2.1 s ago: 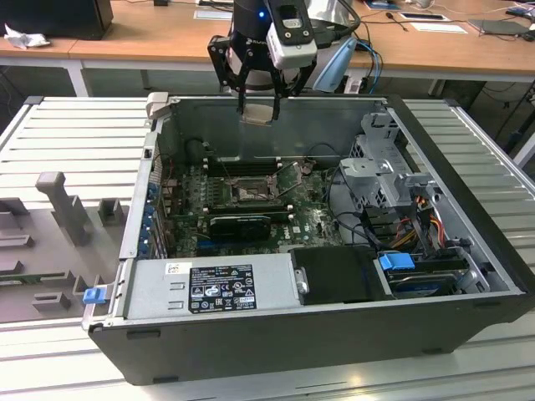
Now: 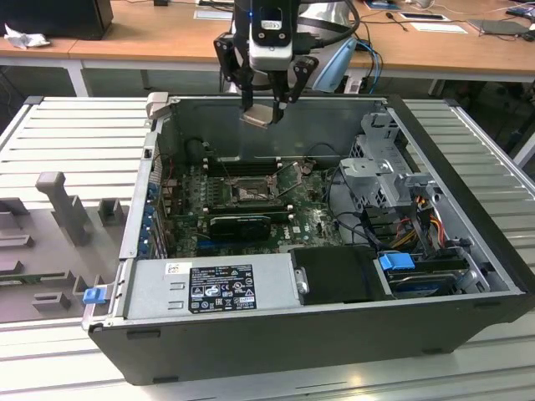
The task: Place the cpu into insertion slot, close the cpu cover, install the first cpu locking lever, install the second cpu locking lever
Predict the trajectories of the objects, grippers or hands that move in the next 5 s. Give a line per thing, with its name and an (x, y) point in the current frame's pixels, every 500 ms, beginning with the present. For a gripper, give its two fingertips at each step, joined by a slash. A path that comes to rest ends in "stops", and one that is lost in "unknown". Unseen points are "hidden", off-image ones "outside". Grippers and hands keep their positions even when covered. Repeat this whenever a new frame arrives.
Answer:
gripper: (275, 121)/(249, 112) (276, 123)/(251, 112) (276, 124)/(253, 112) (276, 125)/(254, 112) (276, 126)/(256, 112) (276, 127)/(257, 113) (275, 127)/(258, 113) stops

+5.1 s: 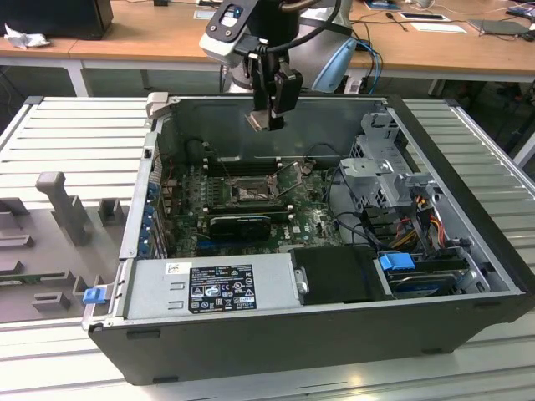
silver square CPU: (265, 119) (265, 120) (266, 122) (266, 126) (266, 130) (266, 134) (265, 137) (265, 140) (265, 142) (264, 145) (264, 148)
gripper: (274, 130)/(262, 114) (274, 131)/(264, 114) (273, 132)/(265, 115) (272, 135)/(265, 118) (272, 141)/(265, 124) (271, 145)/(264, 128) (271, 148)/(264, 131) (271, 151)/(264, 133) (270, 153)/(264, 136) (270, 156)/(264, 139) (270, 159)/(263, 142)

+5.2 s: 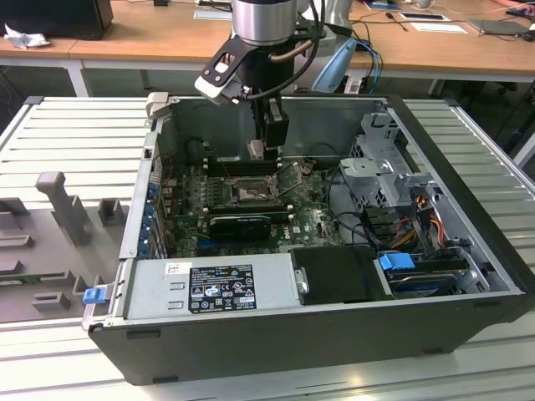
silver square CPU: (264, 149) (264, 152) (263, 155) (263, 159) (262, 162) (262, 165) (262, 169) (261, 173) (261, 177) (259, 179) (257, 180)
gripper: (270, 160)/(263, 142) (269, 162)/(263, 145) (269, 168)/(262, 150) (267, 172)/(261, 154) (266, 173)/(263, 156) (266, 176)/(263, 158) (265, 180)/(262, 163) (264, 185)/(262, 167) (264, 188)/(262, 171) (262, 190)/(260, 173) (259, 192)/(257, 174)

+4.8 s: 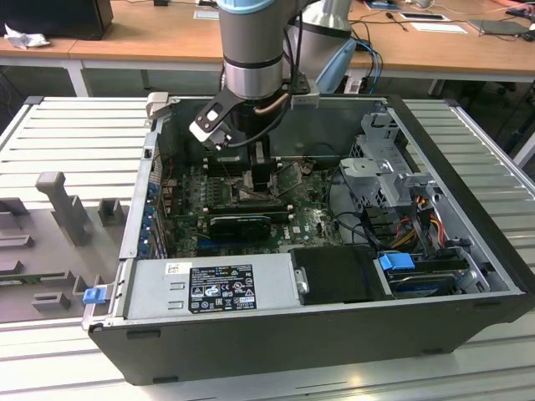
gripper: (261, 191)/(259, 173) (257, 192)/(255, 175) (256, 194)/(254, 177) (254, 197)/(252, 180) (254, 198)/(253, 181) stops

